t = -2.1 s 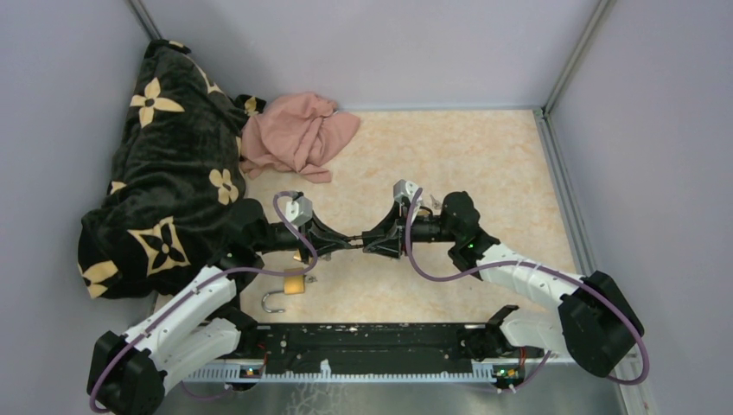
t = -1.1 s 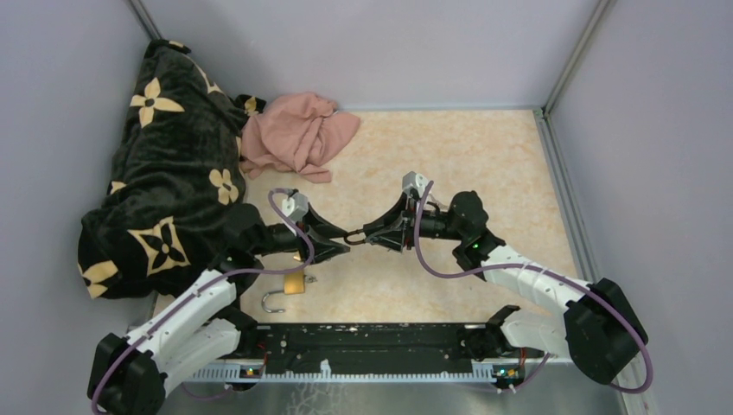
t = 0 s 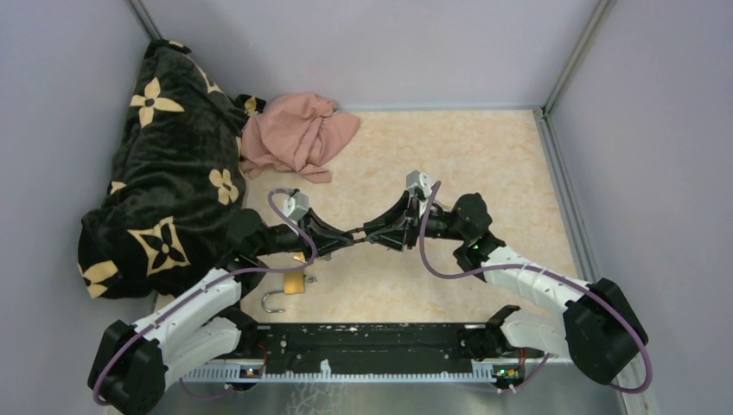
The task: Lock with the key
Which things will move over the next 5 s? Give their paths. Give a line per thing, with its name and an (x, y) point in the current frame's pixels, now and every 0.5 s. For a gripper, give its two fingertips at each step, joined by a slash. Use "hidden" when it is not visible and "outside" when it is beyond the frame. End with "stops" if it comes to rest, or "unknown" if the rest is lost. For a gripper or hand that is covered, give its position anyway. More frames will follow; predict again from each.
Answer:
black padlock: (369, 232) (369, 225) (371, 216) (374, 205) (377, 196) (379, 182) (380, 173) (381, 173) (379, 191) (376, 211) (372, 217)
black-headed keys: (384, 246) (384, 240) (386, 234) (386, 224) (388, 215) (388, 205) hidden hidden hidden (388, 227) (386, 231)
robot's left gripper: (353, 240)/(353, 240) (356, 235)/(356, 235) (359, 226)/(359, 226) (362, 212)/(362, 212) (368, 200)/(368, 200) (368, 187)/(368, 187) (372, 179)/(372, 179) (376, 183)/(376, 183) (374, 202)/(374, 202) (371, 223)/(371, 224) (370, 229)/(370, 229)
robot's right gripper: (365, 234)/(366, 225) (363, 229)/(364, 219) (362, 222)/(362, 212) (363, 210)/(364, 200) (367, 200)/(369, 190) (366, 188)/(369, 179) (366, 180)/(369, 169) (367, 182)/(369, 170) (368, 198)/(368, 187) (365, 218)/(365, 207) (360, 225)/(360, 214)

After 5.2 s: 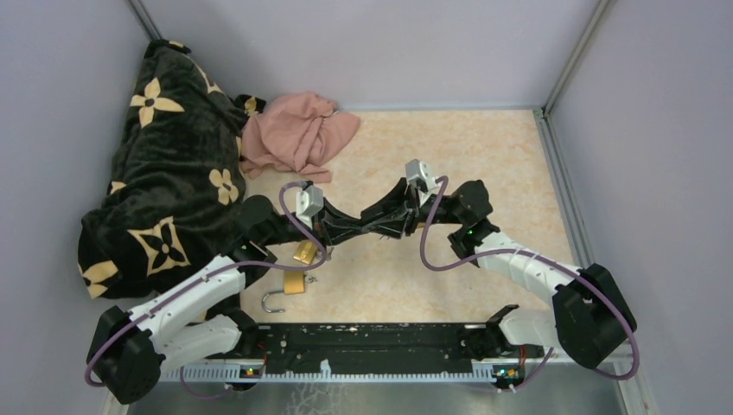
black padlock: (370, 218) (363, 230) (357, 236) (355, 238) (349, 235) (342, 231) (338, 231) (335, 231) (333, 229) (332, 228) (336, 235)
black-headed keys: (385, 233) (386, 230) (383, 239) (384, 246) (390, 236) (397, 226) (391, 219) (375, 220) stops
robot's left gripper: (369, 229)/(369, 229) (357, 234)/(357, 234) (351, 239)/(351, 239) (350, 242)/(350, 242) (350, 242)/(350, 242) (345, 239)/(345, 239) (333, 240)/(333, 240) (331, 235)/(331, 235) (329, 236)/(329, 236) (329, 235)/(329, 235) (333, 240)/(333, 240)
robot's right gripper: (360, 225)/(360, 214) (367, 249)/(368, 219) (373, 253)/(375, 230) (374, 246)/(375, 230) (375, 239)/(375, 234) (379, 231)/(379, 230) (396, 216)/(397, 214) (371, 221)/(372, 221) (373, 221)/(374, 221) (372, 216)/(384, 213) (359, 230)/(365, 198)

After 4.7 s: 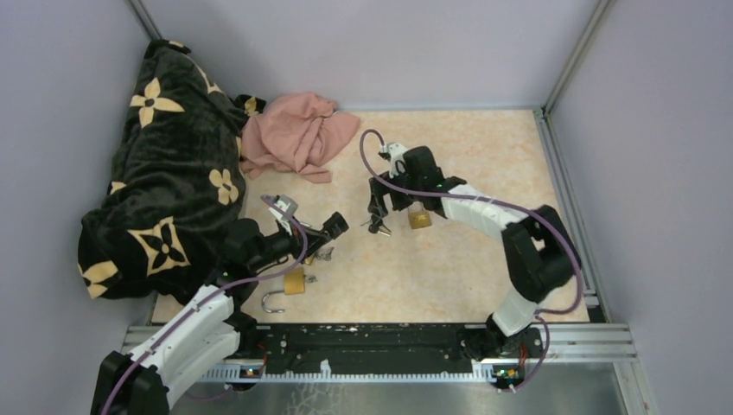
black padlock: (332, 228) (339, 241) (338, 246) (348, 237) (358, 229) (363, 230) (365, 230) (365, 230) hidden hidden hidden
brass padlock: (304, 244) (304, 244) (304, 244) (304, 244) (304, 244) (304, 244) (303, 245) (302, 245) hidden hidden (337, 251)
silver keys: (325, 253) (325, 253) hidden (325, 253) (325, 253) (325, 253) (325, 253) (325, 254) (325, 256) (330, 257) (357, 261)
robot's left gripper: (329, 235)/(329, 235) (335, 246)/(335, 246) (336, 250)/(336, 250) (314, 213)/(333, 238) (276, 208)/(301, 211) (271, 212)/(295, 211) (267, 212)/(291, 210) (240, 213)/(265, 204) (230, 217)/(255, 204) (232, 216)/(257, 204) (278, 201)/(298, 227)
robot's right gripper: (369, 210)/(390, 198) (350, 252)/(348, 217) (344, 248)/(343, 242) (355, 233)/(358, 229) (358, 229)/(364, 229) (364, 232)/(376, 232) (335, 223)/(359, 208) (307, 261)/(322, 236) (303, 264)/(314, 241) (314, 260)/(323, 241) (343, 266)/(351, 249)

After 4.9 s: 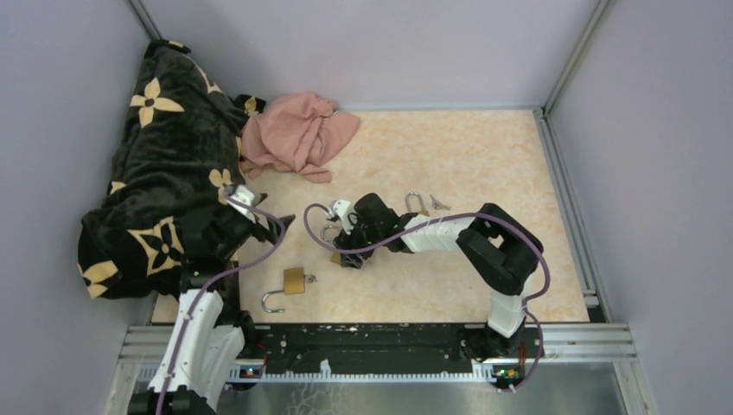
brass padlock: (337, 249) (339, 263) (339, 265) (339, 265) (339, 267) (339, 267) (346, 258) (348, 258) (349, 256) (360, 232) (363, 226)
robot's left gripper: (267, 196)/(292, 214) (326, 243)/(322, 271) (337, 254)/(334, 263) (338, 254)/(337, 259) (336, 255)/(336, 255) (333, 262)/(333, 262) (339, 260)/(339, 260) (341, 261)/(341, 261) (343, 255)/(344, 263) (335, 221)/(340, 241) (339, 222)/(340, 240)
robot's right gripper: (342, 263)/(350, 247) (347, 280)/(354, 263) (346, 279)/(352, 262) (346, 278)/(352, 261) (346, 279)/(353, 255) (351, 274)/(359, 247) (349, 273)/(351, 249) (347, 270)/(348, 259) (348, 261)/(348, 257) (361, 237)/(361, 233) (362, 233)/(362, 228)

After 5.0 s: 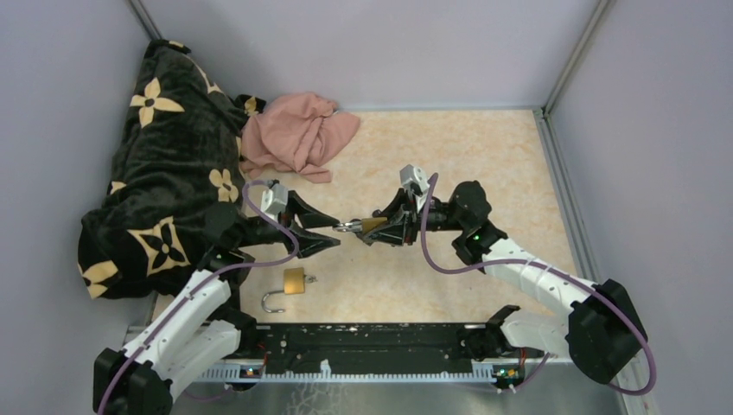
brass padlock: (363, 226) (363, 227) (368, 221) (372, 219) (374, 204) (373, 195) (372, 188) (374, 193) (374, 205) (373, 211) (366, 227)
robot's left gripper: (339, 222)/(340, 240) (348, 232)/(348, 232) (351, 226)/(351, 226) (360, 227)/(360, 227) (364, 205)/(364, 205) (366, 194)/(366, 194) (366, 183)/(366, 183) (364, 189)/(364, 189) (363, 208)/(363, 209) (363, 215)/(363, 215) (353, 224)/(353, 224)
robot's right gripper: (362, 233)/(362, 228) (363, 233)/(363, 228) (364, 227)/(364, 222) (367, 227)/(366, 221) (364, 211)/(365, 205) (364, 202)/(366, 198) (361, 192)/(363, 188) (363, 196)/(364, 192) (367, 211)/(367, 205) (367, 216)/(368, 211) (369, 234)/(370, 217)

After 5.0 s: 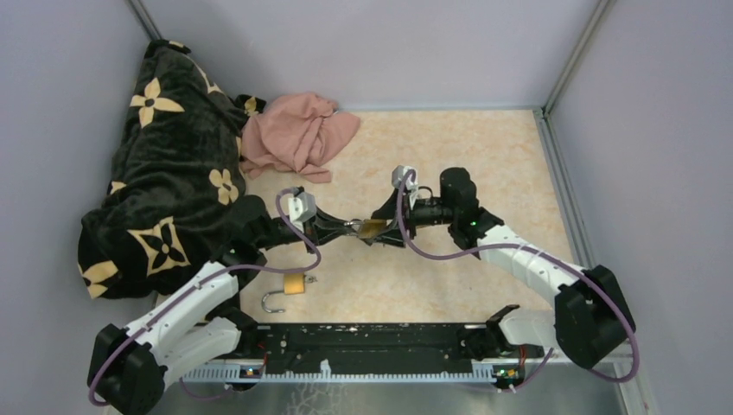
brass padlock: (365, 228) (353, 251) (353, 255) (348, 250) (339, 244) (340, 264) (351, 286) stops
silver keys: (389, 232) (372, 263) (377, 263) (378, 261) (379, 255) (379, 255) (379, 291) stops
robot's left gripper: (352, 226)/(352, 226) (341, 247)/(341, 247) (342, 252)/(342, 252) (342, 253)/(342, 253) (326, 233)/(326, 233) (332, 258)/(332, 258) (343, 279)/(344, 279) (330, 264)/(347, 270) (307, 236)/(327, 239) (295, 223)/(316, 226) (253, 213)/(276, 207)
robot's right gripper: (369, 238)/(370, 218) (372, 269)/(375, 244) (370, 265)/(371, 250) (365, 262)/(365, 261) (378, 252)/(378, 251) (373, 253)/(373, 253) (373, 286)/(373, 286) (375, 295)/(375, 295) (372, 289)/(375, 287) (369, 271)/(386, 258) (335, 274)/(344, 242)

